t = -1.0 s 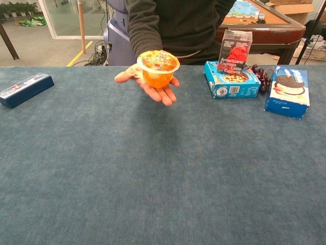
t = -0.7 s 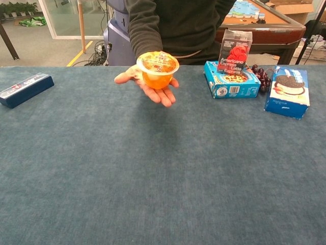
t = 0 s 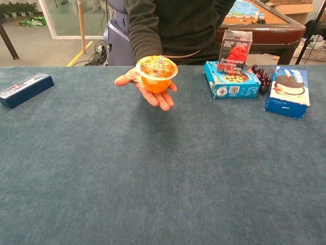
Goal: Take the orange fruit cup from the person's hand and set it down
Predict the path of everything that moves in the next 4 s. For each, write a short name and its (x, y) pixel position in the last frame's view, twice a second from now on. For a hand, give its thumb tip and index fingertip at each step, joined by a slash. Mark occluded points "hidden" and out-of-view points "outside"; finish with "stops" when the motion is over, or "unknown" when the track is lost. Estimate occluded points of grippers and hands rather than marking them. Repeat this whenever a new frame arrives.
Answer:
orange fruit cup: (156, 73) (157, 73) (158, 74) (156, 75) (153, 73) (158, 60) (215, 46) (247, 85) (246, 104)
human hand: (116, 83)/(155, 105) (116, 83)/(156, 105) (117, 84)/(156, 106) (115, 85)/(154, 107) (113, 84)/(152, 106) (113, 76)/(153, 92) (116, 80)/(156, 96) (115, 84)/(153, 100) (115, 86)/(152, 102)
white and black robot hand: outside (250, 78)/(221, 23) (183, 88)/(156, 39) (165, 90)/(142, 46) (152, 90)/(133, 57) (155, 75)/(141, 43) (212, 62)/(195, 31) (243, 100)/(226, 76) (243, 119)/(225, 90)

